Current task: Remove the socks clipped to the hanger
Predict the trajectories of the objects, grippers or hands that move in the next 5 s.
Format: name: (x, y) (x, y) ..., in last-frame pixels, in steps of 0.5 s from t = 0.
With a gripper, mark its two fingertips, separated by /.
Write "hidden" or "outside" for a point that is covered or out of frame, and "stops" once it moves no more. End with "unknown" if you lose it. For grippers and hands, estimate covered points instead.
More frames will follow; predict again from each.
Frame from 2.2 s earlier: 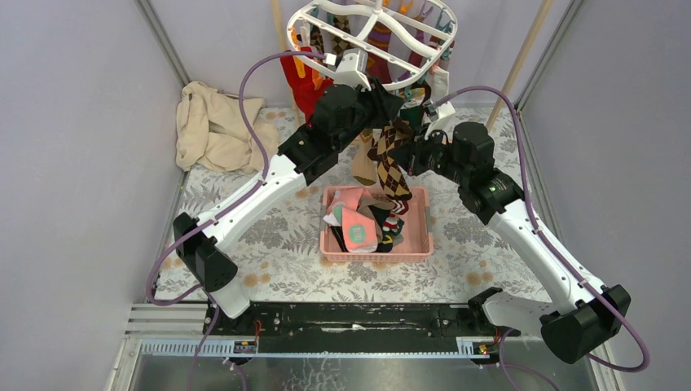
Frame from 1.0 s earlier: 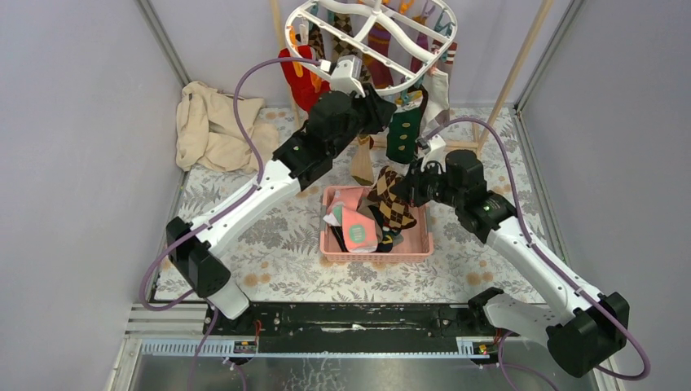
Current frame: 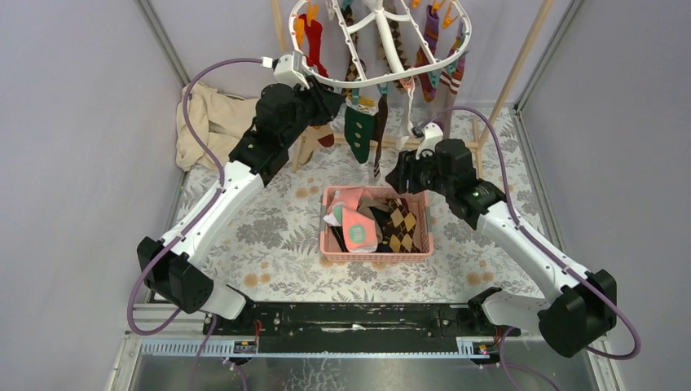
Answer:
brown sock with white stripes: (380, 135) (386, 134) (393, 132) (398, 133) (400, 137) (396, 143) (385, 149) (379, 154) (382, 157) (386, 160) (387, 161)
robot's left gripper: (334, 96)/(340, 95) (334, 99)/(343, 97) (335, 100)/(344, 98) (334, 102)/(344, 100) (325, 113)/(340, 112) (322, 125)/(342, 125) (360, 118)/(387, 121) (368, 111)/(399, 110) (375, 98)/(407, 96) (375, 97)/(407, 94) (371, 94)/(401, 90)
robot's right gripper: (386, 178)/(401, 173) (374, 160)/(388, 157) (380, 151)/(396, 150) (386, 149)/(388, 149) (409, 148)/(409, 148) (402, 162)/(402, 162) (388, 161)/(388, 161) (377, 165)/(377, 165) (379, 168)/(379, 168) (381, 171)/(381, 171) (384, 173)/(384, 173)

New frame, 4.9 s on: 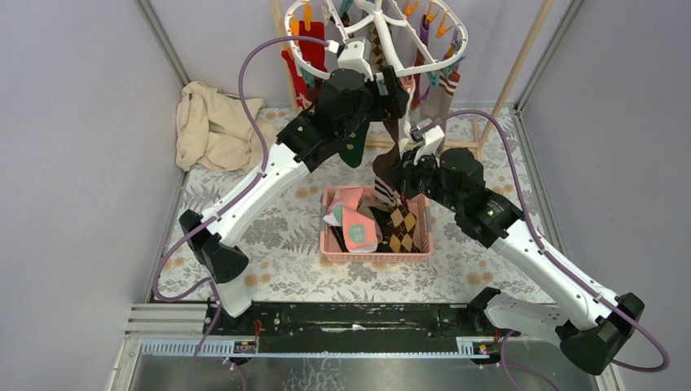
brown sock with white stripes: (388, 161) (387, 162) (384, 162) (393, 187) (390, 201) (386, 217) (384, 221) (389, 224) (393, 224) stops
robot's left gripper: (372, 95)/(402, 92) (369, 90)/(394, 87) (368, 85)/(381, 83) (368, 82)/(374, 81) (363, 93)/(384, 89) (360, 111)/(388, 110) (358, 120)/(385, 123) (378, 122)/(402, 131) (412, 134)/(418, 154) (410, 159)/(393, 177) (400, 142)/(407, 163)
robot's right gripper: (384, 172)/(384, 172) (383, 175)/(383, 175) (382, 176)/(382, 176) (382, 178)/(382, 178) (386, 195)/(386, 195) (383, 214)/(383, 214) (382, 229)/(382, 229) (382, 232)/(397, 227) (386, 223)/(408, 215) stops

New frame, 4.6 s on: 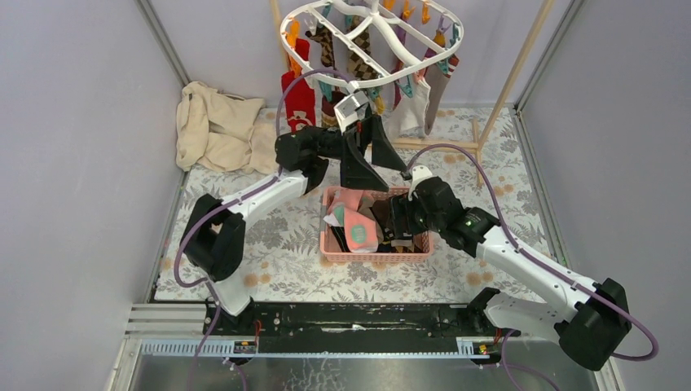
brown sock with white stripes: (393, 224) (396, 223) (397, 226) (401, 232) (408, 235) stops
robot's left gripper: (405, 165)/(388, 182) (385, 143)/(400, 162) (323, 167)/(351, 175) (311, 183)/(339, 190) (306, 186)/(335, 191) (308, 190)/(336, 193) (307, 195)/(335, 198) (308, 193)/(335, 195) (307, 192)/(335, 194) (298, 192)/(326, 192) (296, 195)/(324, 194)
robot's right gripper: (388, 224)/(411, 216) (384, 224)/(406, 215) (349, 211)/(364, 204) (368, 233)/(384, 227) (372, 220)/(391, 211) (377, 241)/(396, 234) (367, 195)/(391, 184) (417, 154)/(441, 156) (438, 129)/(454, 134) (429, 130)/(441, 134) (415, 160)/(435, 163)

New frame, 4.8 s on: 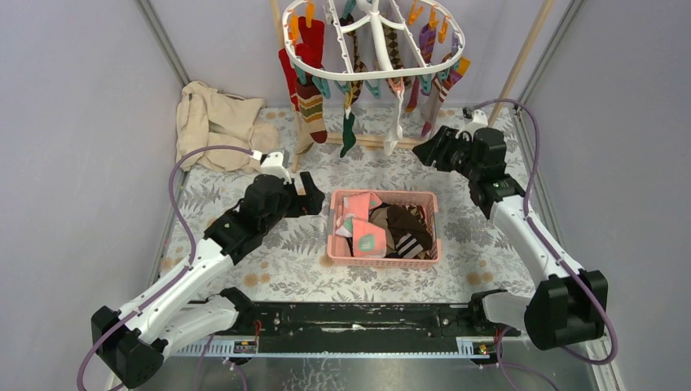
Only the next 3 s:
robot's left gripper: (296, 196)/(324, 195) (297, 196)/(325, 194) (288, 167)/(317, 162) (260, 140)/(290, 135) (244, 148)/(275, 146) (228, 156)/(257, 151) (234, 166)/(261, 163)
robot's right gripper: (415, 148)/(429, 150) (423, 184)/(449, 187) (434, 175)/(461, 182) (438, 147)/(467, 156) (444, 137)/(474, 147) (464, 154)/(494, 165) (470, 186)/(498, 196)

